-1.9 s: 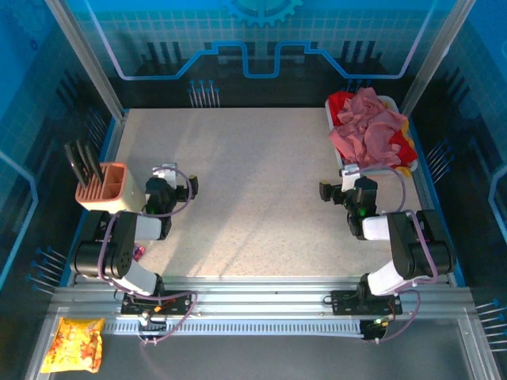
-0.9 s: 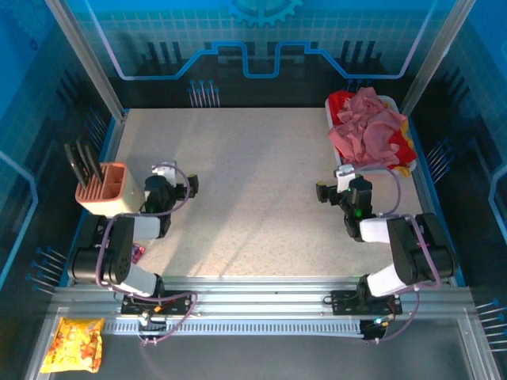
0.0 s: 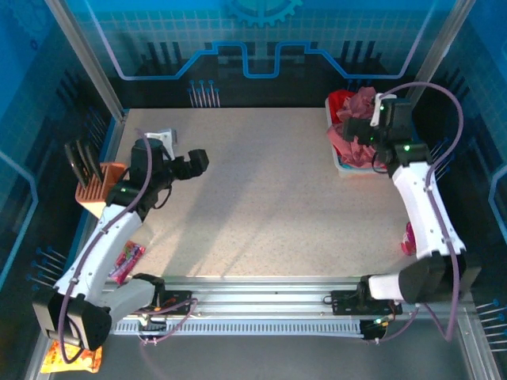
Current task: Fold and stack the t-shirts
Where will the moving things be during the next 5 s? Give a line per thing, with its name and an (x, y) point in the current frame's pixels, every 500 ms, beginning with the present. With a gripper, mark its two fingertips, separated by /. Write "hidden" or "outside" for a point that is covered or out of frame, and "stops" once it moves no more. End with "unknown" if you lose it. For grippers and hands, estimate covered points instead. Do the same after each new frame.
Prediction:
pink t-shirt: (368, 129) (367, 130) (366, 131) (323, 153) (257, 203) (250, 225) (250, 225) (250, 224) (256, 188) (260, 154) (252, 129)
robot's left gripper: (175, 160)/(203, 155) (197, 172)/(223, 170) (203, 180)/(226, 178) (202, 180)/(226, 178) (189, 171)/(215, 168) (194, 197)/(218, 192) (192, 201)/(210, 198) (199, 201)/(201, 201) (194, 150)/(194, 150) (159, 109)/(160, 109) (170, 76)/(170, 76)
robot's right gripper: (351, 127)/(383, 130) (345, 147)/(373, 150) (354, 143)/(366, 144) (332, 114)/(332, 114) (282, 149)/(302, 138) (273, 220)/(295, 207) (261, 264)/(279, 247) (275, 252)/(275, 251) (329, 167)/(329, 167) (342, 125)/(343, 124) (315, 79)/(315, 79)

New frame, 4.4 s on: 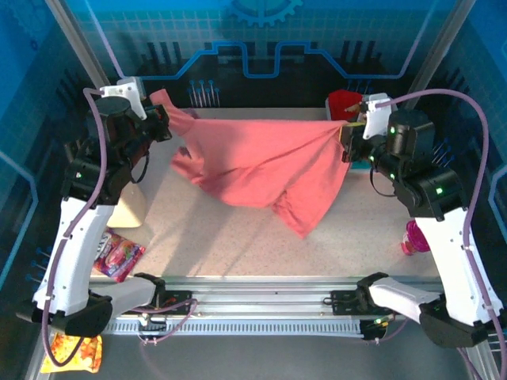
pink t-shirt: (261, 159) (254, 134) (246, 109) (245, 132) (246, 168) (246, 203) (246, 203) (246, 203) (246, 203) (247, 203) (255, 201)
robot's left gripper: (160, 109)/(160, 109) (169, 86)/(169, 86) (164, 37)/(164, 37) (167, 131)/(168, 131) (174, 204)/(174, 204) (157, 217)/(186, 208) (175, 197)/(193, 192) (177, 212)/(195, 207) (175, 214)/(193, 210) (174, 220)/(190, 216) (187, 226)/(201, 221)
robot's right gripper: (344, 128)/(345, 128) (322, 86)/(323, 86) (319, 45)/(319, 45) (320, 147)/(320, 147) (321, 222)/(326, 221) (319, 215)/(349, 215) (302, 225)/(328, 223) (310, 248)/(326, 251) (311, 237)/(322, 241) (323, 230)/(324, 231) (342, 222)/(342, 222)

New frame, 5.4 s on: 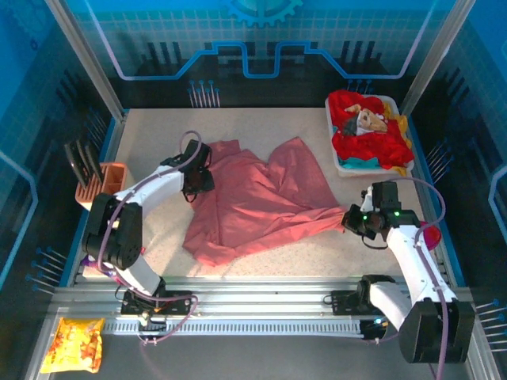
robot's left gripper: (196, 188)/(207, 186) (199, 195)/(212, 192) (197, 198)/(219, 193) (203, 200)/(219, 197) (194, 199)/(194, 199) (160, 223)/(170, 221) (167, 190)/(194, 181) (190, 155)/(212, 150) (188, 159)/(209, 154) (183, 164)/(205, 160) (184, 166)/(205, 161)
robot's right gripper: (344, 223)/(344, 223) (344, 223)/(344, 224) (344, 223)/(344, 224) (343, 223)/(344, 224) (343, 226)/(344, 226) (344, 232)/(347, 233) (314, 205)/(341, 208) (283, 162)/(307, 157) (288, 136)/(304, 134) (300, 143)/(310, 142) (298, 146)/(308, 145)

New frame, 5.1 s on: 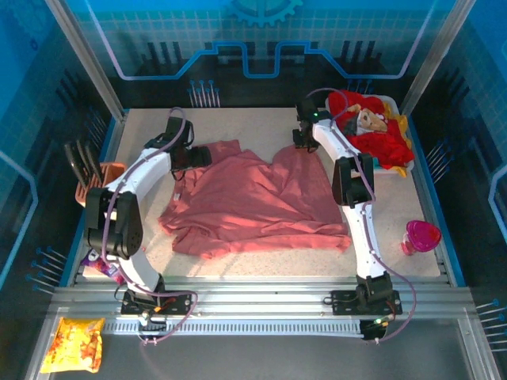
pink t-shirt: (253, 203) (253, 203) (253, 203) (253, 203) (253, 199) (253, 196) (252, 193) (252, 190) (251, 190) (251, 197) (251, 202)
robot's left gripper: (184, 165)/(205, 160) (186, 139)/(202, 134) (182, 144)/(197, 140) (184, 145)/(197, 142) (186, 153)/(196, 150) (191, 141)/(192, 141) (179, 109)/(180, 109) (182, 110)/(182, 110) (179, 109)/(179, 109) (175, 141)/(175, 141) (166, 165)/(166, 165)
robot's right gripper: (300, 146)/(307, 145) (305, 148)/(306, 148) (305, 145)/(305, 145) (305, 145)/(305, 145) (304, 145)/(304, 145) (303, 134)/(303, 134) (316, 116)/(317, 116) (313, 117)/(314, 117) (307, 112)/(307, 112) (313, 137)/(314, 137) (323, 156)/(323, 156)

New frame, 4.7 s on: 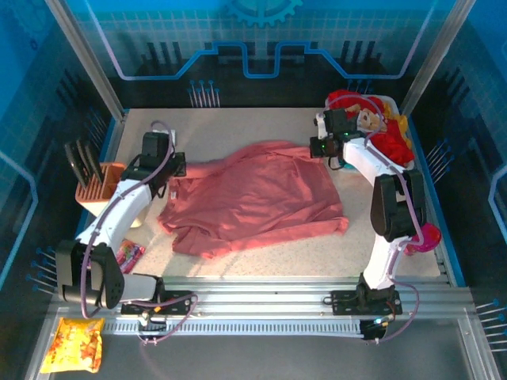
robot's left gripper: (176, 161)/(176, 161) (158, 169)/(158, 169) (165, 180)/(166, 180) (157, 187)/(177, 186) (194, 179)/(208, 179) (195, 168)/(205, 168) (198, 174)/(208, 173) (195, 177)/(204, 175) (199, 177)/(200, 177) (206, 185)/(206, 185) (209, 213)/(223, 210)
robot's right gripper: (315, 148)/(316, 148) (328, 158)/(328, 158) (327, 161)/(328, 161) (310, 161)/(333, 161) (298, 162)/(324, 160) (297, 169)/(322, 167) (298, 168)/(323, 166) (298, 167)/(323, 166) (298, 168)/(324, 167) (300, 167)/(325, 166) (306, 162)/(330, 163)

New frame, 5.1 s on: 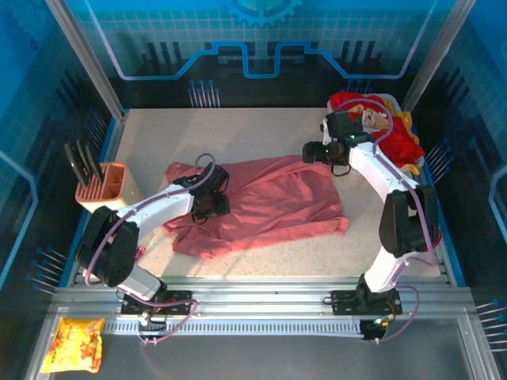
robot's left gripper: (208, 213)/(223, 210) (209, 194)/(224, 191) (206, 194)/(222, 192) (206, 195)/(221, 193) (206, 195)/(221, 193) (207, 195)/(221, 193) (207, 195)/(221, 194) (198, 192)/(212, 189) (184, 174)/(201, 170) (165, 167)/(182, 162) (167, 171)/(180, 167)
robot's right gripper: (308, 157)/(331, 159) (314, 156)/(332, 158) (318, 161)/(331, 162) (324, 162)/(328, 163) (309, 158)/(329, 159) (301, 166)/(314, 165) (310, 189)/(327, 188) (305, 162)/(321, 162) (315, 169)/(332, 170) stops

